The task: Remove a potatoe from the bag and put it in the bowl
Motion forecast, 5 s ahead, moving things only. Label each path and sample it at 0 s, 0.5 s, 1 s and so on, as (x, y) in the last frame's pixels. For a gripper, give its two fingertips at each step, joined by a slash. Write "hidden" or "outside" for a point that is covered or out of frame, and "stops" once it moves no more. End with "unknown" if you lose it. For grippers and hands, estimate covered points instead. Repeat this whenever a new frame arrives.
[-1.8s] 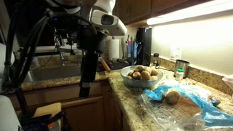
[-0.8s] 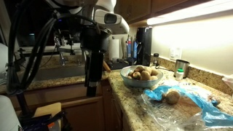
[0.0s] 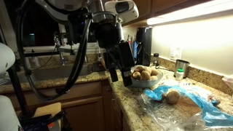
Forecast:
gripper: (129, 84)/(117, 81) (140, 82)/(125, 80) (139, 87)/(125, 83) (145, 91)/(129, 87) (158, 97)/(139, 92) (168, 93)/(147, 88) (178, 93)/(156, 88) (186, 96)/(163, 89) (188, 96)/(165, 89) (191, 103)/(167, 95) (191, 103)/(169, 95)

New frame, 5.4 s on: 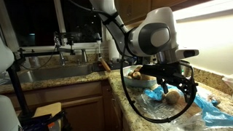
gripper: (187, 101)/(167, 93) (191, 101)/(171, 94) (189, 101)/(176, 97) (181, 101)/(179, 100) (176, 95)/(174, 94) (176, 94)/(175, 94) (177, 94)/(175, 93) (178, 93)/(177, 93) (176, 93)/(174, 92) (174, 92)/(172, 92) (173, 92)/(171, 92)

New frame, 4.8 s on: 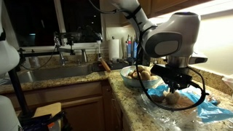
gripper: (173, 92)/(172, 92) (173, 93)/(172, 92) (175, 94)/(171, 93) (179, 96)/(167, 90) (183, 96)/(165, 88) (185, 97)/(167, 88) (186, 100)/(168, 91) (187, 100)/(169, 91) (189, 102)/(170, 94) (189, 103)/(170, 94) (187, 102)/(168, 94)

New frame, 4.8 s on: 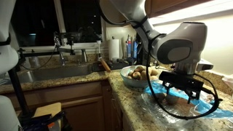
brown potato: (172, 98) (172, 98) (172, 98) (172, 98) (172, 98) (172, 98) (172, 98) (173, 98) (175, 99) (177, 99) (178, 99)
gripper: (188, 102)/(169, 94) (186, 102)/(168, 94) (185, 101)/(167, 93) (186, 100)/(167, 93) (186, 101)/(168, 94) (187, 100)/(169, 93) (187, 101)/(169, 93) (186, 101)/(170, 94) (183, 100)/(172, 95) (184, 101)/(173, 96) (186, 100)/(174, 96)

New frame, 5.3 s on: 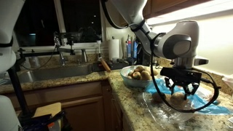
brown potato: (178, 99) (175, 98) (173, 93) (169, 86) (164, 79) (160, 74) (157, 69) (155, 68) (156, 68) (158, 68) (158, 70)
gripper: (185, 99)/(174, 95) (182, 98)/(171, 95) (180, 94)/(168, 91) (178, 85)/(166, 83) (172, 78)/(161, 77) (165, 72)/(155, 72) (162, 67)/(153, 68) (160, 66)/(151, 67) (159, 65)/(150, 66) (162, 66)/(153, 67) (163, 68)/(154, 69)

